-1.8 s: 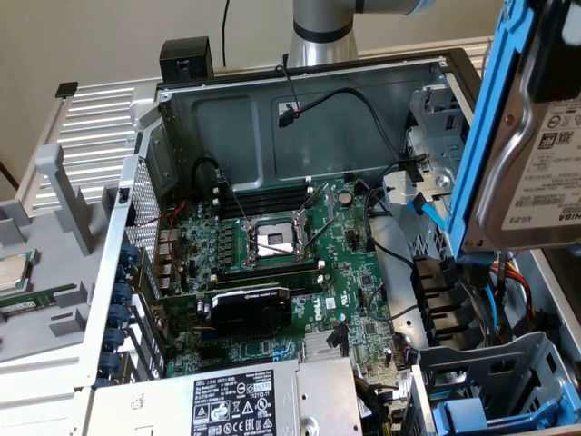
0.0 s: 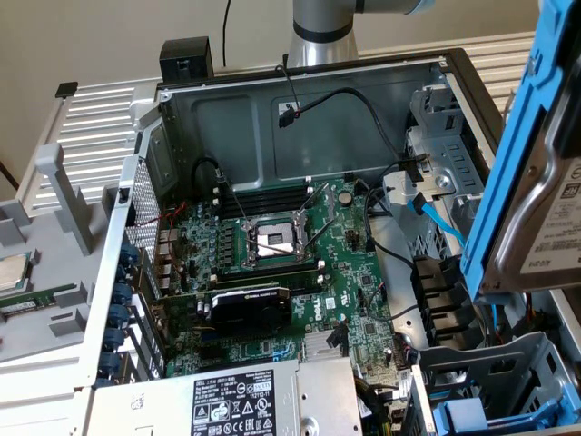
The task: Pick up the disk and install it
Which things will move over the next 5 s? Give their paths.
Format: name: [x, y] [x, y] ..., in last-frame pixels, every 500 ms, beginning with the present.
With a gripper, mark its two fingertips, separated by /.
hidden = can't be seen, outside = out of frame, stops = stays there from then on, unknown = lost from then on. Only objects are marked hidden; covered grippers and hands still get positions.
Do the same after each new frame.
hard disk in blue caddy: [577, 156] [576, 161] [575, 164] [572, 166] [570, 167] [568, 169] [565, 173] [561, 182] [557, 190] [553, 198] [549, 206]
black two-finger gripper: [579, 147]/[559, 105] [575, 156]/[555, 113] [570, 162]/[550, 119] [566, 165]/[547, 122] [562, 168]/[543, 125] [558, 171]/[540, 128] [553, 177]/[535, 134] [547, 189]/[530, 146] [541, 200]/[524, 157] [535, 212]/[519, 169] [531, 221]/[514, 178]

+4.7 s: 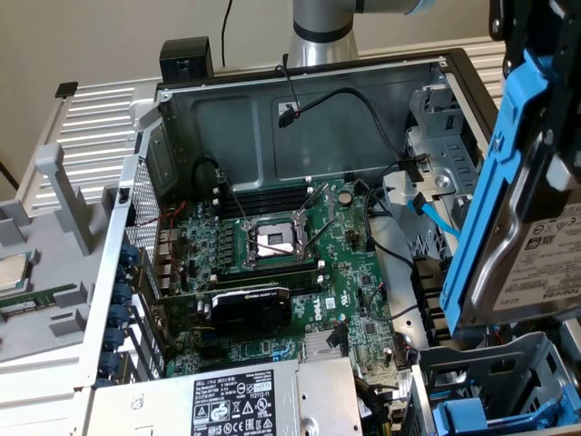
hard disk in blue caddy: [551, 202] [548, 209] [546, 217] [543, 224] [541, 232] [540, 243] [539, 255] [537, 264] [534, 272] [531, 281] [529, 288]
black two-finger gripper: [533, 216]/[517, 173] [529, 224]/[513, 181] [525, 232]/[509, 189] [521, 240]/[506, 196] [517, 247]/[502, 204] [516, 259]/[501, 215] [516, 272]/[500, 228] [512, 281]/[497, 238] [508, 290]/[493, 247] [504, 299]/[490, 255] [501, 306]/[487, 262]

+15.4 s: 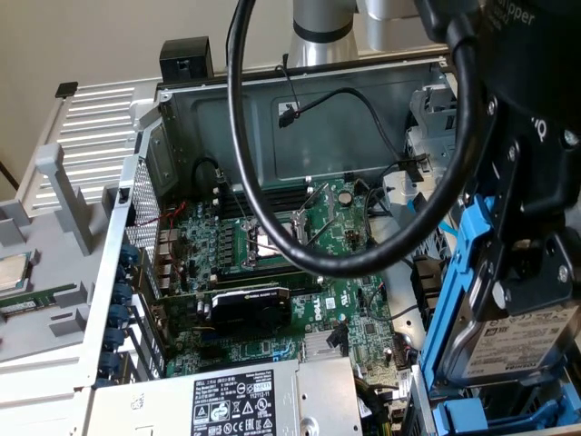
hard disk in blue caddy: [517, 301] [517, 301] [516, 302] [515, 303] [515, 304] [514, 305] [513, 306] [506, 326] [498, 346] [491, 366] [484, 386]
black two-finger gripper: [485, 320]/[472, 276] [484, 321]/[471, 277] [484, 322]/[471, 278] [483, 323]/[470, 280] [482, 325]/[469, 281] [481, 326]/[468, 282] [480, 327]/[468, 283] [480, 329]/[466, 280] [479, 330]/[465, 277] stops

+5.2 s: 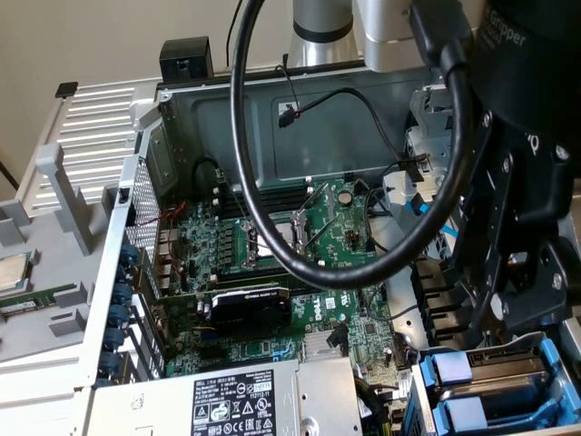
black two-finger gripper: [478, 334]/[462, 269] [484, 312]/[467, 248] [489, 298]/[472, 235] [495, 286]/[477, 224] [499, 282]/[478, 220] [506, 284]/[479, 209] [516, 292]/[481, 192] [519, 290]/[485, 190] [531, 287]/[494, 188] [546, 284]/[508, 185] [565, 280]/[526, 181]

